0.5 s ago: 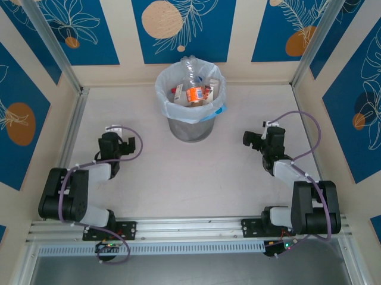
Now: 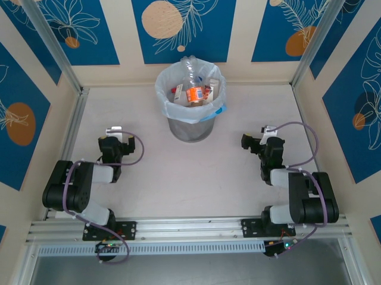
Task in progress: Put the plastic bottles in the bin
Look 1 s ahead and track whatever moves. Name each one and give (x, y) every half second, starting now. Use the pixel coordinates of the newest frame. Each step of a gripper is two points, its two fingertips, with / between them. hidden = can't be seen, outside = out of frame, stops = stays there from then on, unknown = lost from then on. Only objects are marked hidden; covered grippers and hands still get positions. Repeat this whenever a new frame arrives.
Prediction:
robot's right gripper: (247, 134)/(267, 136) (244, 129)/(264, 131) (240, 133)/(258, 132)

